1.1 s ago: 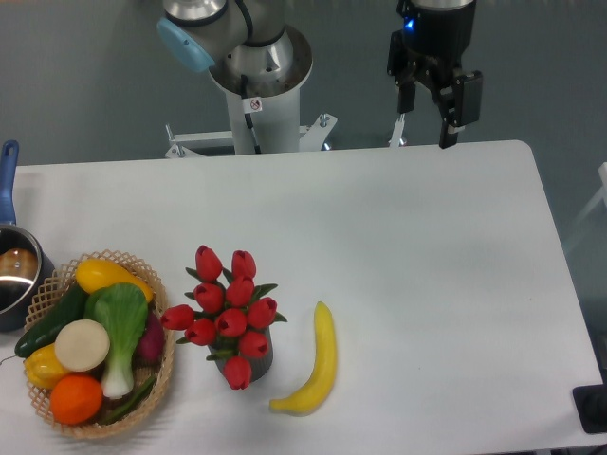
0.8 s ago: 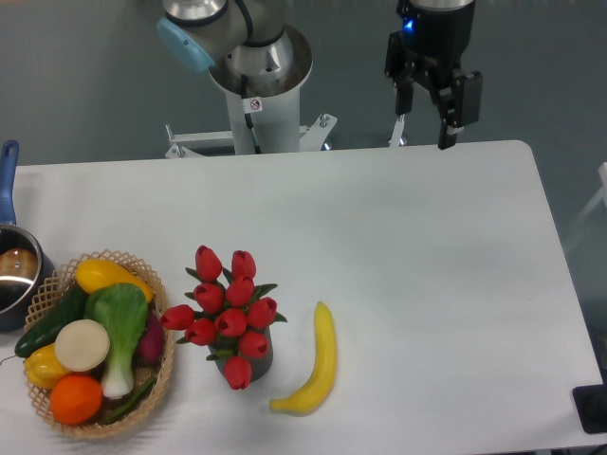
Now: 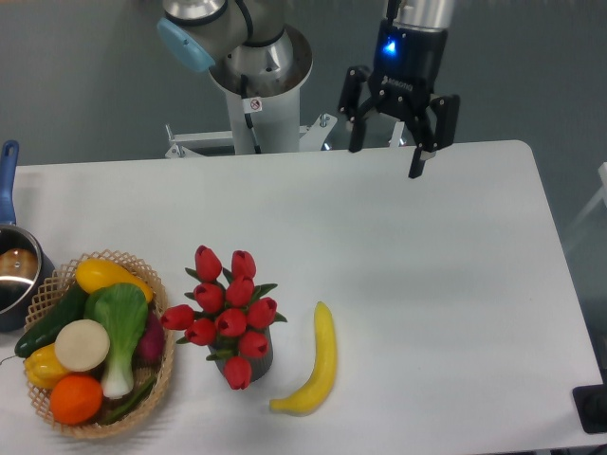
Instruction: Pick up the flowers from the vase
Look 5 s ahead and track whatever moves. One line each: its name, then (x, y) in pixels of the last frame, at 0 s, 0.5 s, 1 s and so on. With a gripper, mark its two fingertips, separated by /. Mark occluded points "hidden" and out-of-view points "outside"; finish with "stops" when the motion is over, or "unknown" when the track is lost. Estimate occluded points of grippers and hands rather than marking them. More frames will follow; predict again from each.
red tulip bouquet: (229, 312) (229, 312) (229, 312) (225, 297) (221, 282) (219, 274) stops
dark gray ribbed vase: (240, 339) (240, 339) (240, 339) (239, 327) (238, 314) (238, 307) stops
gripper: (412, 174)/(356, 151) (396, 188)/(331, 166) (378, 212)/(312, 187) (386, 210)/(323, 187) (390, 198)/(331, 177) (338, 211)/(285, 183) (309, 227)/(258, 193) (288, 255)/(241, 217) (278, 272)/(233, 232) (267, 285)/(224, 245) (251, 295)/(210, 252)

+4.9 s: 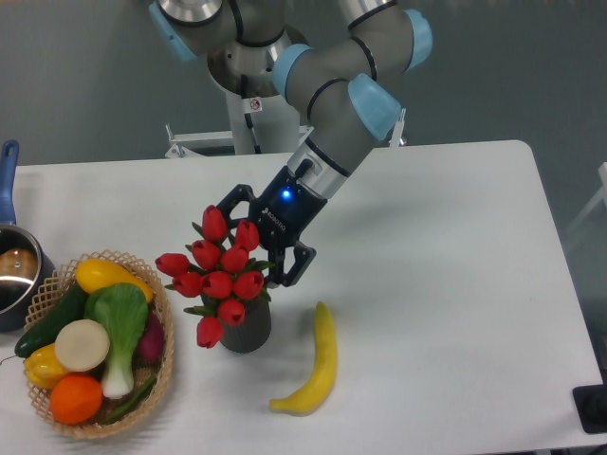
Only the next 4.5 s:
red tulip bouquet: (219, 274) (213, 274) (207, 273) (205, 272) (207, 264) (209, 247) (240, 214) (272, 192) (304, 183) (322, 181)
gripper: (254, 293)/(214, 252) (246, 303)/(207, 261) (234, 299)/(210, 273) (231, 296)/(211, 274) (230, 290)/(210, 268) (226, 280)/(200, 256) (251, 256)/(221, 232) (279, 232)/(246, 209) (318, 226)/(281, 203) (360, 221)/(322, 201)

